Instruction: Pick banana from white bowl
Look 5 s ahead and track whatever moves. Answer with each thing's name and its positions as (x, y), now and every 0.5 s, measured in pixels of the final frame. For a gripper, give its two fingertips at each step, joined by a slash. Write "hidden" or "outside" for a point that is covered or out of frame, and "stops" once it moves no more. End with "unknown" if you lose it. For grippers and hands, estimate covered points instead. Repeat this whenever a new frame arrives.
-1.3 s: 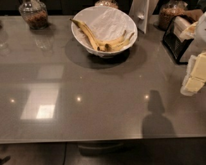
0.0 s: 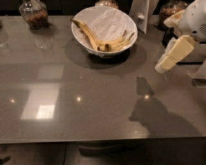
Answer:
robot gripper: (159, 69)/(165, 23) (137, 51)/(146, 18) (130, 45)/(139, 16) (119, 40)/(129, 14) (103, 33)/(113, 9) (97, 31)/(106, 12) (91, 29)/(99, 15) (90, 34)/(96, 20) (87, 38)/(93, 24) (84, 40)/(89, 27) (84, 39)/(88, 29)

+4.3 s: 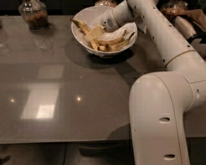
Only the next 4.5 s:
long yellow banana: (87, 33) (87, 33) (86, 33) (87, 33) (90, 30) (94, 28) (98, 22) (103, 17) (109, 14) (114, 17)
robot gripper: (84, 40)/(90, 27) (84, 40)/(89, 28) (84, 39)/(88, 30) (85, 37)/(88, 30) (88, 33)/(90, 26) (90, 28)/(93, 23) (94, 22)/(97, 17) (99, 16)/(101, 11) (105, 12)/(107, 7) (109, 14)/(112, 9)

